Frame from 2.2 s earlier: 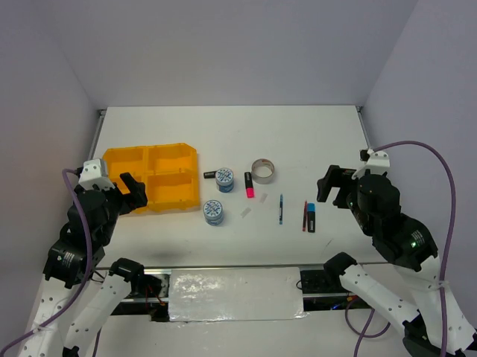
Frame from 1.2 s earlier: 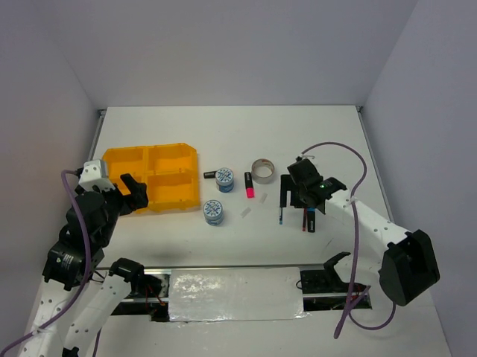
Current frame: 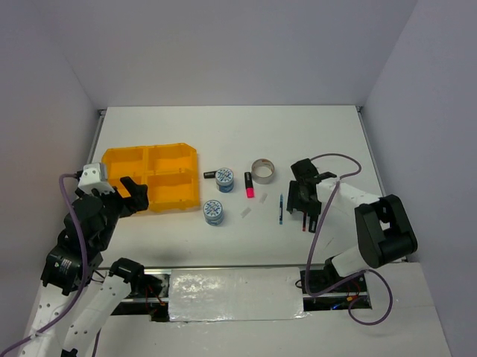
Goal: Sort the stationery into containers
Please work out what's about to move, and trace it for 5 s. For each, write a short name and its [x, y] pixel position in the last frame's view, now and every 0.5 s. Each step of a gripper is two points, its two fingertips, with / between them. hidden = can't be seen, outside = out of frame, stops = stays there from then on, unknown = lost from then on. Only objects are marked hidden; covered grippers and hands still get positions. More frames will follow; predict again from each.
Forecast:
red pen: [305, 216] [302, 216] [305, 206] [310, 194] [317, 193] [320, 194] [320, 194] [319, 195] [318, 195] [314, 196] [298, 202]
robot's left gripper: [118, 190]/[146, 184] [118, 190]/[146, 185] [131, 187]/[158, 184] [202, 183]/[228, 191] [252, 186]/[269, 196] [263, 186]/[274, 193] [256, 187]/[267, 194] [257, 190]/[267, 195] [261, 193]/[265, 194] [261, 198]/[265, 200] [262, 178]/[267, 179]
robot's right gripper: [292, 211]/[309, 214] [300, 213]/[303, 213] [298, 210]/[298, 210] [307, 188]/[307, 188] [318, 188]/[318, 188] [320, 190]/[320, 190] [319, 190]/[319, 190] [319, 191]/[319, 191] [318, 191]/[318, 191] [316, 191]/[316, 191] [301, 195]/[301, 195]

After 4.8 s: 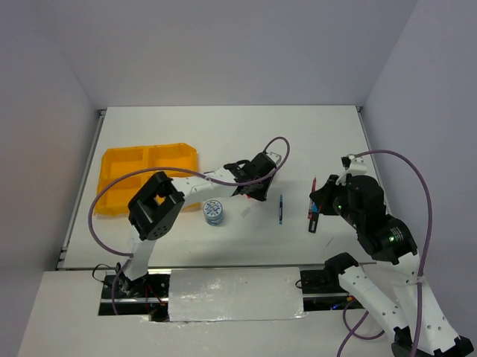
red pen: [312, 197] [276, 210] [242, 216] [237, 207] [235, 201] [235, 200] [235, 200] [231, 203] [230, 202] [230, 199] [230, 197]
robot's left gripper: [261, 195]/[265, 197] [243, 154]/[248, 155] [227, 158]/[232, 159] [228, 162]/[232, 163] [230, 163]/[234, 165] [231, 166]/[235, 168] [225, 161]/[229, 163] stops
robot's right gripper: [312, 193]/[312, 193] [276, 205]/[276, 205] [241, 211]/[241, 211] [236, 202]/[236, 202] [234, 199]/[234, 199] [235, 196]/[235, 196] [234, 196]/[234, 196] [229, 202]/[229, 202] [229, 198]/[229, 198] [230, 195]/[230, 195] [230, 192]/[230, 192]

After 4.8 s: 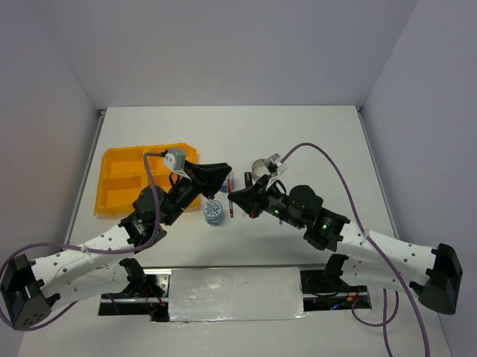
red pen: [230, 198] [230, 195] [231, 192] [232, 187] [232, 184] [233, 184] [234, 186] [236, 188] [237, 191] stops
robot's left gripper: [226, 164]/[230, 166] [225, 163]/[228, 165] [225, 162]/[229, 164] [225, 165]/[233, 170] [227, 171]/[234, 177] [231, 174]/[234, 176] [235, 178]/[237, 181] [237, 179]/[241, 186] [229, 163]/[243, 181] [232, 163]/[242, 174] [239, 168]/[242, 172]
robot's right gripper: [229, 193]/[229, 193] [229, 189]/[229, 189] [231, 188]/[231, 188] [231, 184]/[231, 184] [231, 180]/[231, 180] [231, 181]/[231, 181] [226, 190]/[231, 183] [227, 191]/[228, 188] [227, 193]/[228, 191] stops

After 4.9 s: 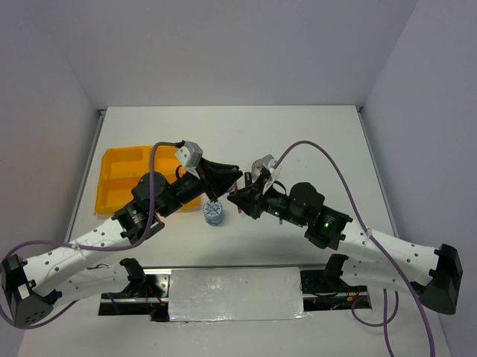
red pen: [237, 193] [234, 188] [231, 183] [234, 185] [237, 186] [234, 184] [230, 185] stops
clear pinkish pen cap: [235, 174] hidden hidden hidden [234, 167] [231, 164] [228, 164] hidden hidden hidden hidden
robot's left gripper: [238, 168]/[242, 172] [236, 166]/[240, 170] [235, 160]/[238, 164] [242, 169]/[245, 171] [238, 167]/[245, 172] [229, 162]/[247, 175] [222, 158]/[240, 171] [221, 154]/[233, 163] [230, 160]/[234, 163] [228, 160]/[231, 162] [223, 161]/[226, 163]
robot's right gripper: [227, 196]/[229, 193] [227, 191]/[229, 188] [222, 184]/[223, 182] [230, 185]/[232, 182] [227, 187]/[229, 185] [223, 184]/[225, 181] [220, 186]/[222, 184] [219, 188]/[221, 186] [220, 187]/[222, 185] [222, 183]/[224, 181] [219, 188]/[220, 186]

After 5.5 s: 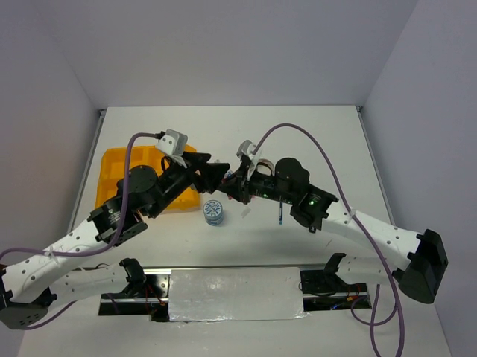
red pen: [224, 182] [188, 167] [174, 173] [174, 187] [177, 194] hidden hidden hidden hidden hidden hidden
blue pen: [281, 209] [281, 209] [281, 209] [281, 209] [281, 209] [281, 209] [281, 209] [281, 209] [282, 209] [286, 200] [293, 194]
clear pinkish pen cap: [218, 165] [177, 157] [162, 166] [170, 184] [180, 195] hidden hidden hidden hidden hidden hidden
robot's left gripper: [209, 155]/[229, 164] [133, 155]/[161, 145] [131, 183]/[161, 179] [122, 188]/[152, 184] [119, 190]/[148, 184] [159, 192]/[188, 192] [174, 191]/[202, 194] [176, 191]/[204, 194] [177, 190]/[205, 194] [204, 186]/[230, 193] [242, 195]/[261, 205]
robot's right gripper: [216, 185]/[217, 182] [186, 175]/[187, 173] [171, 181]/[172, 179] [172, 192]/[175, 183] [176, 175]/[189, 157] [255, 177]/[280, 177] [271, 198]/[286, 199] [276, 206]/[286, 207] [281, 212]/[284, 212] [284, 211]/[284, 211] [296, 198]/[296, 198]

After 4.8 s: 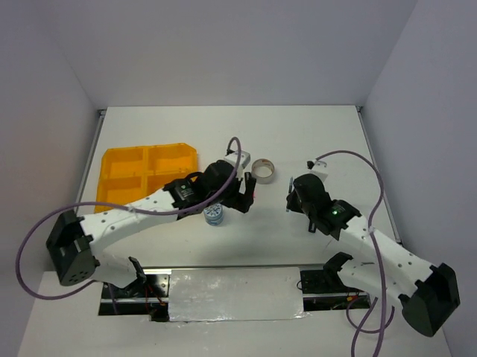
blue pen: [289, 194] [297, 195] [294, 197] [291, 199] [285, 202] [285, 201] [277, 200] [247, 212] [238, 202] [235, 198] [236, 196]
clear pen cap: [245, 212] [245, 212] [245, 212] [245, 212] [245, 212] [245, 212] [241, 207] [235, 163] [224, 164] [229, 166] [232, 167]
robot's left gripper: [229, 189]/[252, 200] [243, 202]/[260, 211] [240, 203]/[254, 209] [240, 207]/[250, 212] [242, 209]/[248, 212] [245, 209]/[248, 210] [241, 200]/[244, 202] [232, 162]/[235, 162] [222, 165]/[225, 165] [226, 166]/[229, 166] [230, 166]/[233, 166]
robot's right gripper: [290, 197]/[290, 197] [298, 199]/[298, 199] [295, 200]/[295, 200] [291, 202]/[291, 202] [286, 205]/[286, 205] [285, 204]/[285, 204] [277, 202]/[277, 202] [247, 216]/[247, 216] [239, 206]/[239, 206] [236, 201]/[236, 201] [237, 200]/[237, 200]

